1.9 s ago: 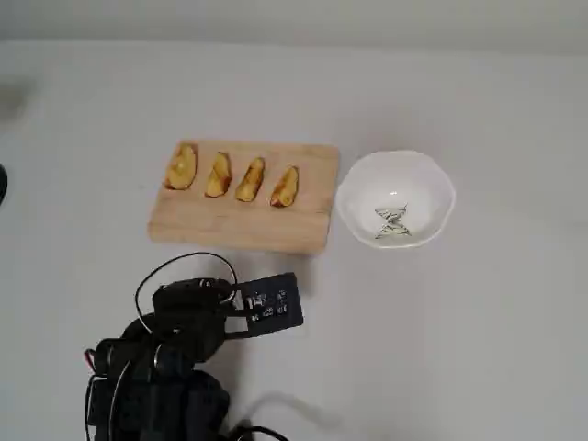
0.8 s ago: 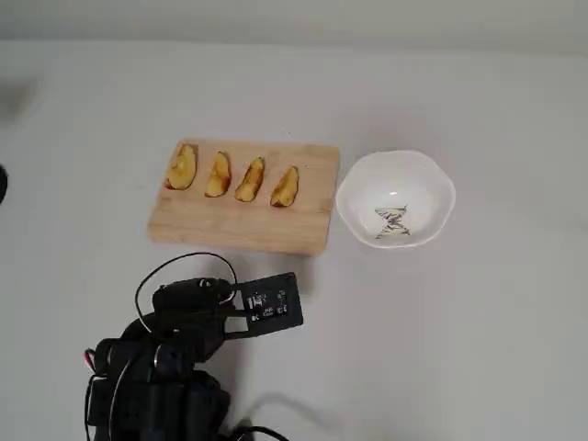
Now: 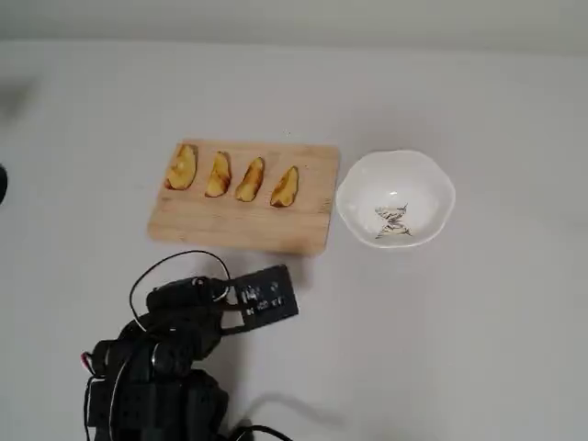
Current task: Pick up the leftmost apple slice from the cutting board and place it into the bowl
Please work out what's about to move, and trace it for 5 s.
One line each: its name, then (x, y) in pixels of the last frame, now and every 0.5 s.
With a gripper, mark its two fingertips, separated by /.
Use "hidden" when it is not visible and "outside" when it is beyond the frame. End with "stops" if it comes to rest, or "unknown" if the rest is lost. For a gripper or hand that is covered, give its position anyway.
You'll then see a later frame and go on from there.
apple slice: (181, 167) (181, 167) (181, 167) (181, 167) (183, 164) (199, 153) (264, 133) (328, 156) (371, 193) (381, 197) (387, 199)
black robot gripper: (206, 307)/(203, 298) (195, 285)/(186, 278) (186, 226)/(171, 218) (184, 183)/(162, 174) (192, 180)/(170, 168) (198, 170)/(186, 157) (258, 147)/(256, 130) (319, 166)/(324, 148) (348, 197)/(359, 174) (261, 169)/(264, 146) (212, 178)/(210, 158)

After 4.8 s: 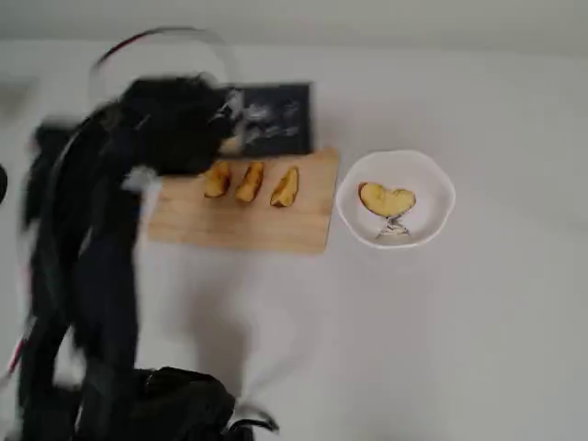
black robot gripper: (210, 152)/(208, 130) (216, 217)/(214, 200) (222, 281)/(221, 270) (224, 307)/(223, 298) stops

